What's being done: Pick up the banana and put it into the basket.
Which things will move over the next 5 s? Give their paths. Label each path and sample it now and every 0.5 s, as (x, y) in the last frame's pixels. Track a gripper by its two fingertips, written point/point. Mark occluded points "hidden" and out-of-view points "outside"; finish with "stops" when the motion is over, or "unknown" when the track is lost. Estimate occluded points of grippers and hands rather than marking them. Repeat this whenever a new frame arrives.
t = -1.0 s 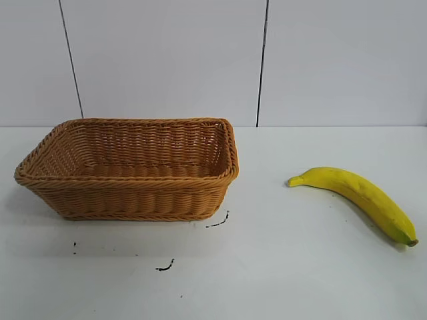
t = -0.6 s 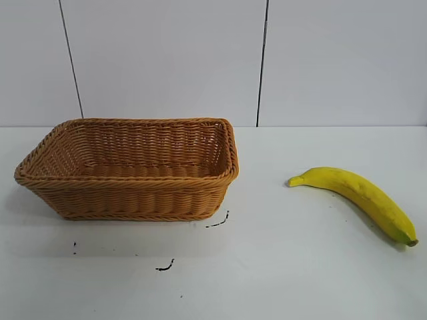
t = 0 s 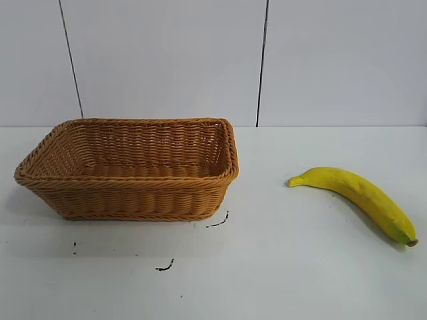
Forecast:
yellow banana: (360, 197) (360, 197) (360, 197) (360, 197) (360, 197) (360, 197) (360, 197) (359, 167) (356, 109) (319, 75) (249, 80)
black robot gripper: outside outside outside (375, 120)/(420, 105) (349, 150)/(397, 134) (339, 191)/(385, 175) (332, 206)/(377, 190) (340, 175)/(373, 162) (348, 117)/(374, 105) (311, 83)/(336, 71) (240, 89)/(264, 77)

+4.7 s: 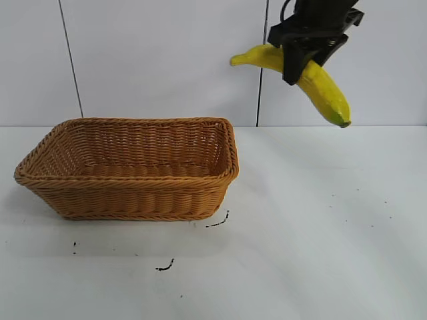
yellow banana: (299, 77) (209, 82) (127, 92) (125, 136) (125, 153) (125, 166) stops
black robot gripper: (291, 85)/(315, 72) (200, 93)/(223, 82) (117, 106)/(139, 95) (115, 154)/(138, 141) (112, 137)/(149, 116) (127, 104)/(181, 84) (255, 89)/(306, 86) (350, 95)/(406, 96) (380, 106)/(415, 105) (410, 117)/(424, 115) outside

